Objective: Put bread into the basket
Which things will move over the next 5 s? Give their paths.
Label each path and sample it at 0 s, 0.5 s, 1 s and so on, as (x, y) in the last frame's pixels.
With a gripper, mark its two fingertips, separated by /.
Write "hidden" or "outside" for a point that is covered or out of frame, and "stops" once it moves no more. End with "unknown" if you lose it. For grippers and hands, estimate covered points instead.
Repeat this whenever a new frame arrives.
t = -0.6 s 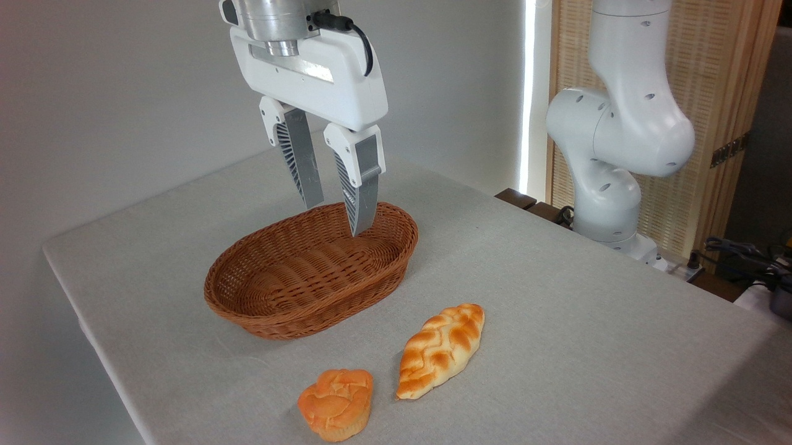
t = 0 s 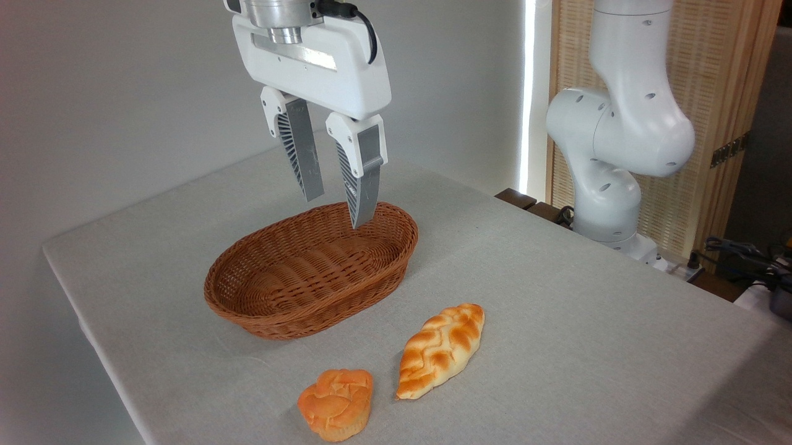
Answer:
long braided bread loaf: (442, 351) (442, 351) (441, 350) (439, 346) (437, 343) (438, 344) (426, 330) (397, 292) (316, 242) (286, 261) (288, 286)
white robot gripper with grey fingers: (314, 199)/(361, 226) (362, 256)/(414, 283) (401, 305)/(458, 333) (409, 323)/(466, 352) (416, 338)/(470, 367) (419, 341)/(464, 364) (411, 326)/(446, 346) (384, 282)/(416, 302) (305, 234)/(329, 255) (275, 252)/(301, 273) (270, 245)/(304, 269)

